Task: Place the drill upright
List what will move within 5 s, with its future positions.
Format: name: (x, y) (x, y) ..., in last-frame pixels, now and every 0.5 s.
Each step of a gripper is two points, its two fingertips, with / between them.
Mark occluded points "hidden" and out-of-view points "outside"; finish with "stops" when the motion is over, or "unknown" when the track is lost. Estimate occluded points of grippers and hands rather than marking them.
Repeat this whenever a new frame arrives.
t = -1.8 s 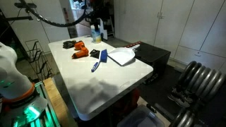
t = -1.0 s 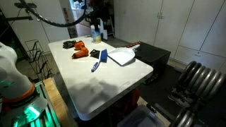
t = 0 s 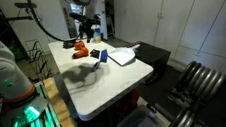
gripper: (88, 43)/(82, 39) (88, 42)/(81, 38) (83, 50)/(77, 46) (82, 52)/(76, 48) (83, 52)/(77, 48) (82, 54)/(77, 50) (81, 56)/(77, 52) (83, 57)/(80, 54) (84, 57)/(81, 55) (83, 55)/(80, 54) (81, 50)/(79, 49)

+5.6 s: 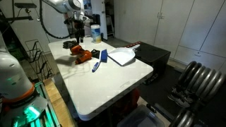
orange cordless drill: (81, 54) (81, 54) (81, 54) (81, 54) (81, 54) (81, 54) (82, 55) (82, 54) (81, 52) (81, 50) (81, 47)
gripper: (82, 43)/(79, 43) (83, 43)/(80, 42) (84, 46)/(84, 44) (83, 51)/(86, 48) (81, 53)/(86, 51) (81, 56)/(87, 54) (85, 58)/(87, 56) (86, 57)/(88, 57) (84, 55)/(86, 55) (83, 52)/(86, 52) (84, 49)/(86, 49)

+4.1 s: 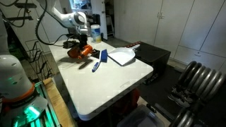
orange cordless drill: (80, 52) (81, 49) (81, 47) (82, 44) (83, 45) (84, 47) (84, 47) (85, 46) stops
gripper: (84, 55)/(86, 55) (83, 51)/(86, 51) (84, 48)/(87, 49) (84, 45)/(87, 46) (85, 45)/(88, 47) (87, 48)/(91, 49) (87, 46)/(90, 47) (87, 44)/(90, 44) (87, 42)/(91, 42) (86, 41)/(89, 42) (84, 40)/(88, 41)

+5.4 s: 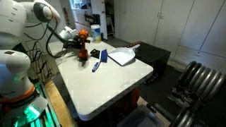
gripper: (83, 40)/(87, 41) (82, 41)/(85, 41) (78, 41)/(86, 43) (76, 42)/(85, 44) (78, 40)/(85, 42) (76, 37)/(83, 40) (74, 36)/(79, 39) (70, 36)/(74, 39) (72, 34)/(73, 36) (71, 32)/(71, 34) (72, 27)/(69, 30)

